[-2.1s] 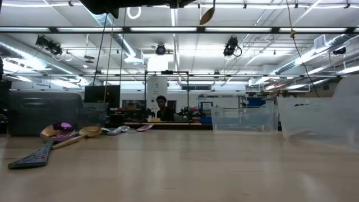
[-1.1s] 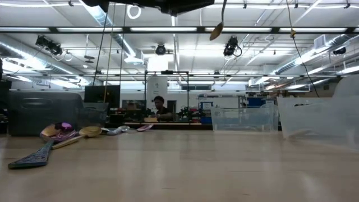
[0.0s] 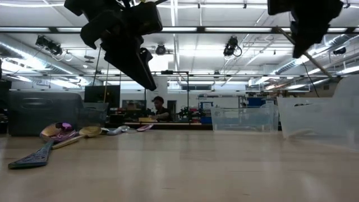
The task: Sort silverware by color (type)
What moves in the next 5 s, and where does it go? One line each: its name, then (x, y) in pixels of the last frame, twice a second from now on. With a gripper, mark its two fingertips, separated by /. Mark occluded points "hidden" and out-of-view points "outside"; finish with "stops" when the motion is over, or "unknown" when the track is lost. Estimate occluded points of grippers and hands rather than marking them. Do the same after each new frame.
gold spoon: (313, 59) (332, 74) hidden hidden hidden hidden hidden hidden hidden hidden hidden
iridescent spoon with ornate handle: (44, 146) (44, 146) (44, 146) (44, 146) (44, 146) (44, 146) (44, 146) (45, 145) (62, 96) (84, 35) (107, 28)
robot's left gripper: (154, 89)/(150, 87) (154, 89)/(150, 87) (154, 89)/(149, 88) (148, 89)/(142, 86) (101, 97)/(82, 93) (62, 131)/(35, 135) (57, 146)/(28, 152) (32, 156)/(28, 157) (43, 115)/(39, 116) (78, 47)/(76, 47) (112, 28)/(111, 28)
robot's right gripper: (295, 57)/(295, 58) (343, 86)/(343, 87) (332, 113)/(332, 114) (321, 119)/(324, 122) (303, 83)/(305, 88) (288, 63)/(289, 69) (287, 62)/(287, 68) (280, 56)/(279, 63) (280, 56)/(280, 63) (273, 44)/(273, 53) (246, 21)/(246, 29)

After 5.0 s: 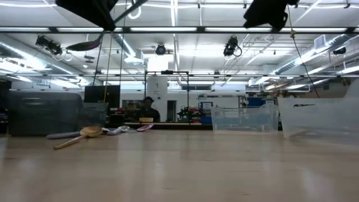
iridescent spoon with ornate handle: (107, 28) (129, 42) (119, 63) (104, 76) (90, 85) (82, 94) (74, 102) (68, 107) hidden hidden hidden
dark gray plastic bin: (57, 114) (57, 114) (57, 114) (57, 114) (56, 114) (56, 114) (54, 114) (49, 114) stops
robot's left gripper: (112, 28)/(111, 28) (129, 45)/(128, 45) (111, 67)/(110, 67) (103, 77)/(103, 77) (88, 87)/(88, 87) (74, 101)/(74, 101) (68, 105)/(68, 105) (60, 108)/(61, 108) (57, 109)/(62, 108) (59, 106)/(65, 104) (78, 79)/(84, 74)
robot's right gripper: (246, 21)/(246, 29) (243, 3)/(244, 9) (243, 10)/(244, 15) (242, 7)/(243, 12) (241, 5)/(242, 10) (241, 5)/(242, 10) (241, 5)/(242, 10) (240, 2)/(241, 7) stops

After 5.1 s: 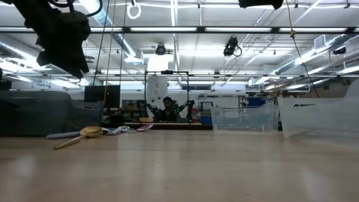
gold spoon: (80, 137) (80, 137) (80, 137) (80, 137) (80, 137) (80, 137) (80, 137) (80, 137) (82, 137) (85, 137) (87, 137)
robot's left gripper: (82, 78)/(87, 72) (102, 78)/(107, 70) (109, 86)/(115, 79) (125, 86)/(130, 82) (105, 113)/(103, 109) (99, 111)/(84, 112) (95, 125)/(77, 129) (92, 134)/(75, 137) (82, 136)/(79, 137) (90, 142)/(74, 144) (78, 144)/(76, 144)

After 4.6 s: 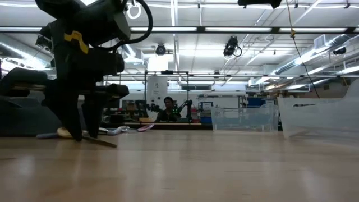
gold spoon: (85, 137) (87, 137) (140, 93) (164, 62) (189, 30) (203, 8) (203, 3) (202, 0) (202, 0) (206, 1) (226, 4)
robot's left gripper: (89, 142)/(74, 144) (82, 141)/(80, 141) (137, 96)/(136, 96) (195, 35)/(195, 35) outside outside outside outside outside outside outside
robot's right gripper: outside/(239, 5) outside/(239, 5) outside/(239, 4) outside outside outside outside outside outside outside outside

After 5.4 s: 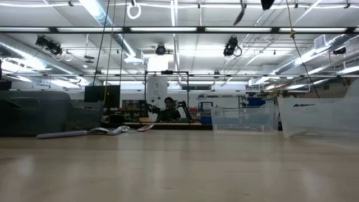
gold spoon: (241, 7) (277, 43) (311, 67) hidden hidden hidden hidden hidden hidden hidden hidden
robot's left gripper: outside outside outside outside (199, 3)/outside (164, 66)/(163, 65) (156, 97)/(159, 98) (134, 111)/(138, 112) (131, 122)/(134, 124) (131, 129)/(134, 131) (133, 131)/(133, 132)
robot's right gripper: outside (261, 41)/(261, 44) (310, 76)/(311, 78) (356, 114)/(358, 116) (344, 97)/(346, 103) (283, 65)/(283, 69) (246, 39)/(248, 39) (244, 46)/(246, 46) (242, 44)/(243, 44) stops

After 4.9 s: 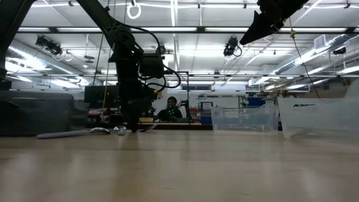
iridescent spoon with teal handle: (131, 130) (145, 109) (170, 72) (202, 24) (210, 8) (209, 8) (196, 20) (180, 34) (122, 56) (82, 62) (58, 67)
robot's left gripper: (132, 132)/(132, 133) (144, 115)/(144, 115) (191, 62)/(192, 62) (215, 0)/outside outside outside outside (191, 26)/(191, 26) (140, 51)/(140, 51) (100, 63)/(100, 63) (79, 69)/(79, 69)
robot's right gripper: (241, 44)/(242, 44) (241, 43)/(242, 44) (234, 34)/(235, 35) (218, 5)/(218, 9) (206, 1)/(207, 5) outside outside/(213, 6) (235, 23)/(232, 30) (242, 27)/(239, 34) stops

